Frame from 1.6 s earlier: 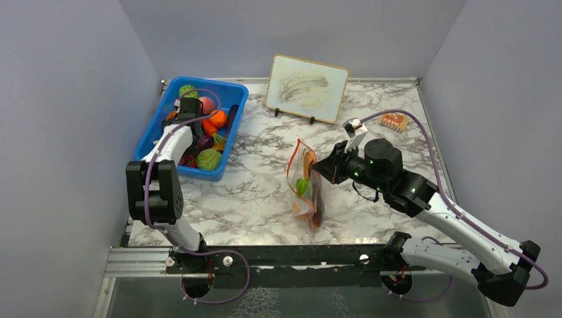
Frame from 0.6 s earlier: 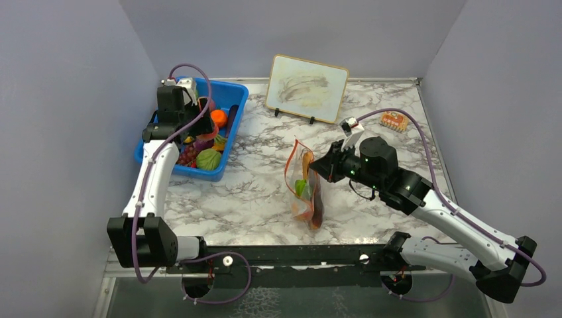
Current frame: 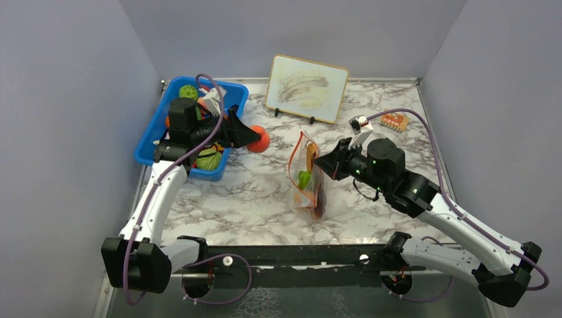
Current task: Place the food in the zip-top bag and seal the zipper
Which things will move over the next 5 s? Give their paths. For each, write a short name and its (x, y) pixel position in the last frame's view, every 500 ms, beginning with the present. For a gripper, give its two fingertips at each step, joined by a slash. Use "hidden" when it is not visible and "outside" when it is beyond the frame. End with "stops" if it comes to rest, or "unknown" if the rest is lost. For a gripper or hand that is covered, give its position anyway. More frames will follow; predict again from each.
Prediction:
large peach: (257, 139) (278, 152) (299, 165) (298, 167) (307, 188) (309, 192) stops
robot's left gripper: (250, 134)/(260, 135) (285, 151)/(291, 154) (295, 159)/(303, 162) (292, 160)/(304, 165) (291, 155)/(303, 162) (271, 132)/(289, 139) (217, 116)/(236, 120) (194, 108)/(205, 109) (190, 116)/(200, 117) (194, 118)/(203, 118) (198, 118)/(203, 118)

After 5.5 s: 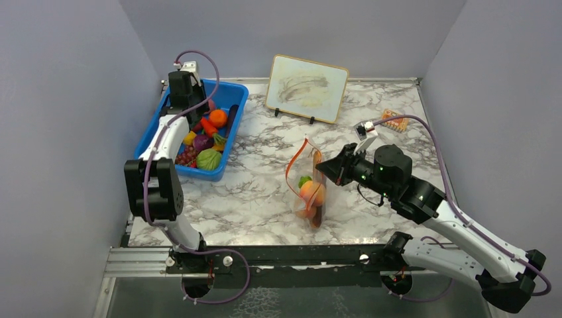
long green pepper: hidden (226, 106) (251, 121) (286, 137) (310, 155) (299, 185) (299, 185) (302, 185) (304, 184) (306, 184) (306, 180)
robot's left gripper: (201, 103)/(206, 102) (227, 105)/(231, 105) (254, 118)/(257, 119) (289, 135)/(291, 138) (313, 149)/(316, 155) (311, 150)/(316, 159) (308, 149)/(315, 159) (272, 118)/(291, 127) (215, 115)/(238, 119) (186, 107)/(206, 112) (176, 108)/(195, 115)

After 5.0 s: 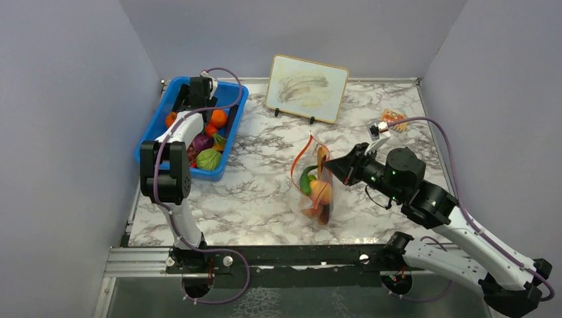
small orange pumpkin: (177, 122) (177, 122) (177, 122) (181, 116) hidden (246, 119) (284, 146) (307, 163) (311, 171) stops
robot's left gripper: (176, 108)/(195, 116) (171, 110)/(189, 118) (172, 116)/(185, 121) (178, 110)/(189, 114) (205, 102)/(218, 106) (244, 114)/(254, 118) (286, 138)/(291, 144) (304, 154)/(309, 160) (303, 157)/(312, 162) (304, 155)/(314, 161) (299, 144)/(310, 153)

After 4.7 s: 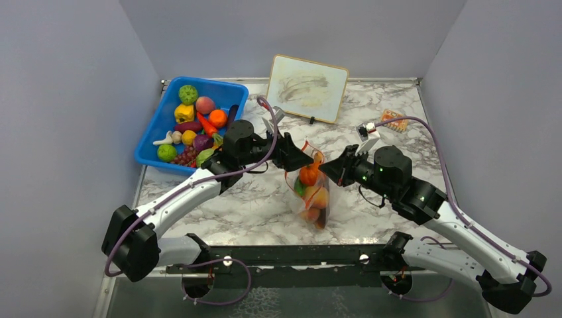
yellow lemon: (189, 138) (189, 138) (189, 138) hidden (189, 138) (189, 138) (189, 138) (189, 131) (212, 111) (262, 129) (297, 157)
robot's left gripper: (304, 152)/(313, 159) (289, 134)/(303, 144) (232, 111)/(253, 117) (187, 121)/(203, 120) (175, 135)/(191, 130) (181, 137)/(194, 133) (182, 137)/(193, 133) (181, 128)/(192, 125) (203, 108)/(215, 107) (254, 124)/(263, 126) (295, 150)/(301, 156)

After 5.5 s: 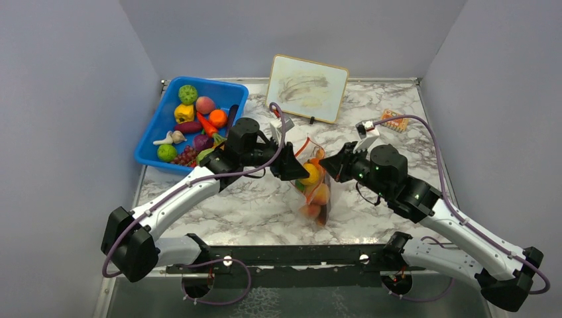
clear zip-top bag with orange zipper: (312, 183) (311, 182) (309, 182) (305, 182) (305, 176) (306, 168) (305, 167) (304, 165) (305, 166) (313, 176) (304, 176)
large peach: (318, 194) (318, 194) (318, 194) (313, 195) (313, 188) (314, 180) (309, 180) (308, 177) (310, 177) (327, 187) (312, 183)
long green pepper: (302, 182) (301, 184) (300, 186) hidden hidden (299, 174) (288, 177) (291, 174) (296, 174) (309, 183) (297, 185)
small orange pumpkin: (314, 171) (313, 172) (312, 172) (305, 172) (304, 167) (304, 161) (300, 160) (299, 159) (300, 159) (314, 168) (298, 170)
yellow lemon: (308, 174) (303, 176) (298, 179) (296, 182) (300, 185) (305, 188) (304, 187) (301, 188) (300, 189) (309, 197) (305, 200)
small peach-coloured fruit: (310, 209) (311, 209) (312, 208) (307, 210) hidden hidden hidden hidden hidden (324, 204) hidden
robot's left gripper: (304, 167)/(309, 174) (301, 165)/(312, 176) (291, 152)/(301, 161) (294, 160)/(294, 161) (301, 159)/(301, 159) (295, 148)/(295, 148) (299, 146)/(299, 146) (299, 145)/(299, 145) (290, 139)/(297, 141) (255, 121)/(270, 126) (213, 109)/(228, 110)

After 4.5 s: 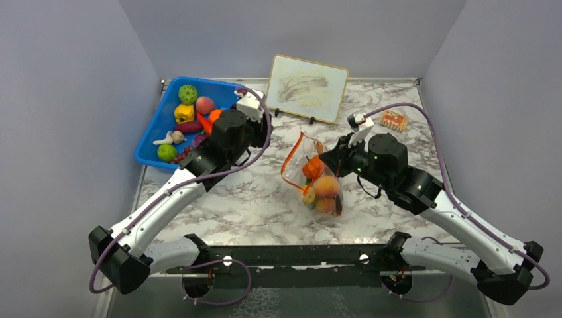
large peach: (327, 187) (312, 183) (320, 186) (319, 186) (320, 188) stops
long green pepper: (309, 183) (297, 185) (302, 185) (301, 188) (302, 190) (304, 192) (303, 192) (302, 191) (302, 191) (302, 191) hidden
small orange pumpkin: (314, 168) (298, 170) (305, 172) (303, 174) stops
round orange: (218, 119) hidden (218, 119) (218, 119) (218, 119) (216, 113) (230, 113) (264, 126) (288, 147) (303, 170) (306, 181)
robot's left gripper: (256, 121)/(271, 126) (213, 110)/(229, 110) (204, 111)/(220, 110) (209, 115)/(226, 115) (210, 116)/(225, 116) (209, 115)/(224, 115) (216, 105)/(231, 106) (263, 121)/(275, 127) (281, 137)/(289, 147) (302, 165)/(308, 175) (302, 168)/(310, 179)

